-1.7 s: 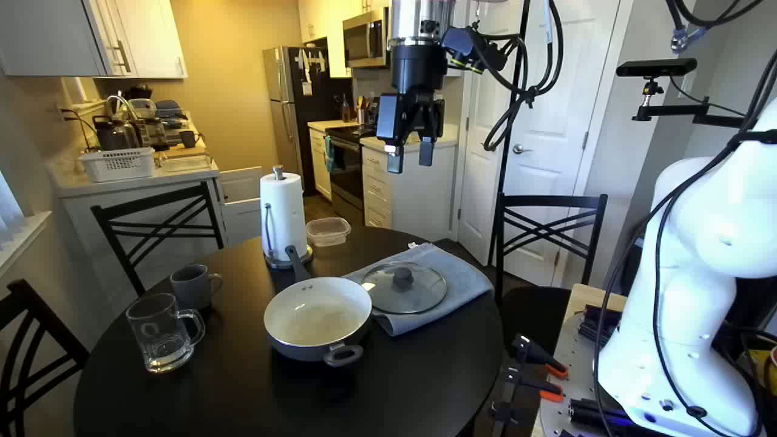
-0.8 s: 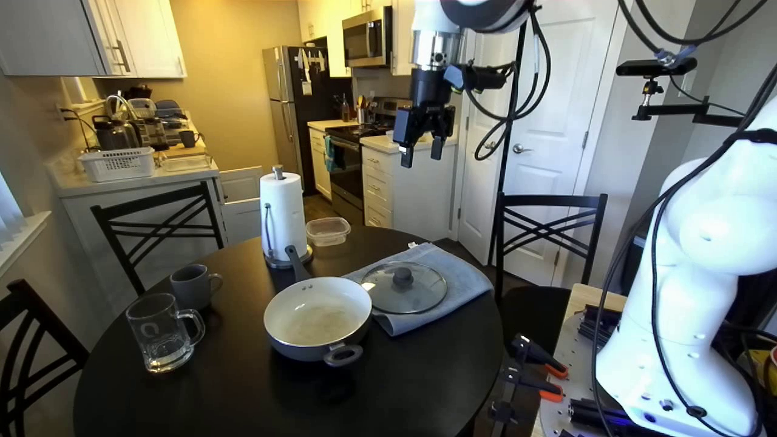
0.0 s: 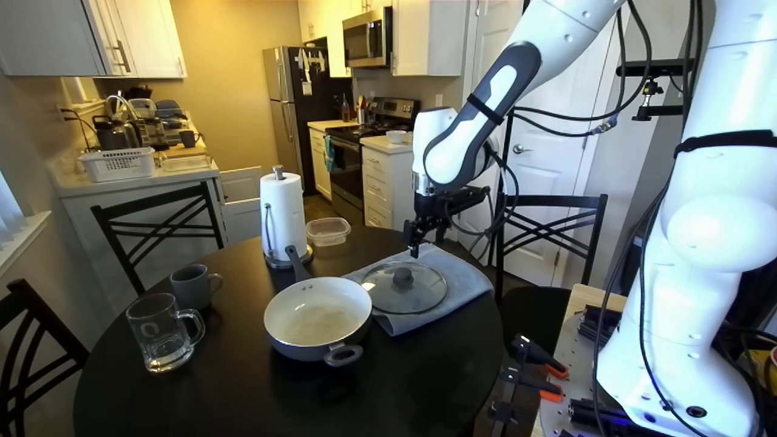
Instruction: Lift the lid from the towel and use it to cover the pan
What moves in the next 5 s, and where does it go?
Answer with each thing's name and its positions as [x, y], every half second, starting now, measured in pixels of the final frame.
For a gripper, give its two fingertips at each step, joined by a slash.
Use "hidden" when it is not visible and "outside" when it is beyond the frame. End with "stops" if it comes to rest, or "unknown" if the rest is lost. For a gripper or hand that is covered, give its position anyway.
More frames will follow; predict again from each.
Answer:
gripper: [438, 244]/[416, 255] [433, 253]/[410, 263] [416, 267]/[391, 275] [414, 263]/[390, 269] [422, 261]/[397, 267] [421, 268]/[396, 274] [416, 273]/[392, 280] stops

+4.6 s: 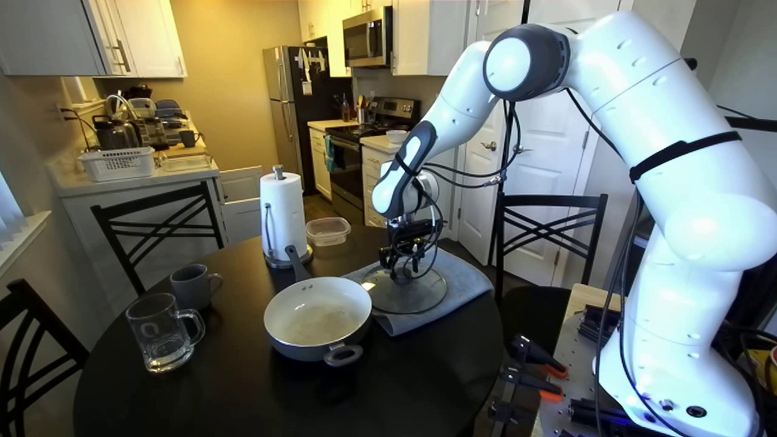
glass lid with gray knob: [403, 288] [402, 281] [401, 274] [401, 267] [394, 271] [371, 281] [350, 291] [329, 300] [311, 304] [315, 304] [319, 305]
gripper: [415, 272]/[394, 279] [411, 274]/[396, 279] [410, 269]/[394, 274] [410, 254]/[394, 258] [406, 255]/[389, 261] [378, 263]/[361, 271] [354, 270]/[337, 280] [338, 280]/[321, 290] [318, 283]/[300, 293] [328, 281]/[311, 291] [329, 284]/[312, 293]

